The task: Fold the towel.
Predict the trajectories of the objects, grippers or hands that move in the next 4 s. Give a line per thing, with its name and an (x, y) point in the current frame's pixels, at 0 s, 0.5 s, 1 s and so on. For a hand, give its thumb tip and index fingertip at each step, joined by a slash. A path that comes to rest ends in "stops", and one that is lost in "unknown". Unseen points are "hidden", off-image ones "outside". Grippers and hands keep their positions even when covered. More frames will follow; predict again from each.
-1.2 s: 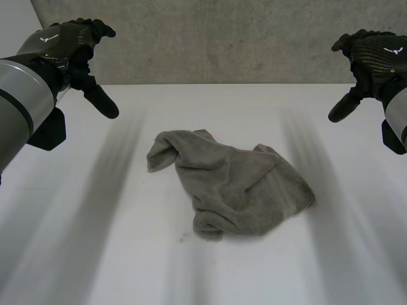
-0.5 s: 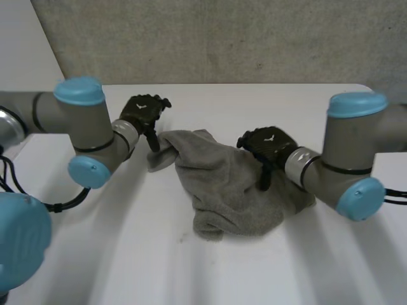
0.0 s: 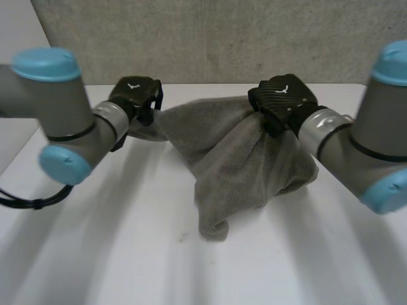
gray towel: (230, 155) (239, 217) (236, 215) (208, 162) (194, 147) (212, 179) (211, 176) stops
left robot hand: (148, 123)/(157, 110) (132, 236)/(144, 220) (123, 211)/(137, 194) (117, 119)/(127, 104) (113, 144)/(122, 131) (111, 205)/(122, 188) (104, 202)/(116, 184) (101, 201)/(113, 183) (101, 201)/(113, 182)
right robot hand: (272, 132)/(256, 111) (315, 230)/(270, 170) (280, 229)/(254, 198) (282, 143)/(269, 127) (281, 172)/(256, 142) (277, 214)/(242, 171) (271, 189)/(246, 166) (273, 173)/(253, 158) (277, 165)/(260, 149)

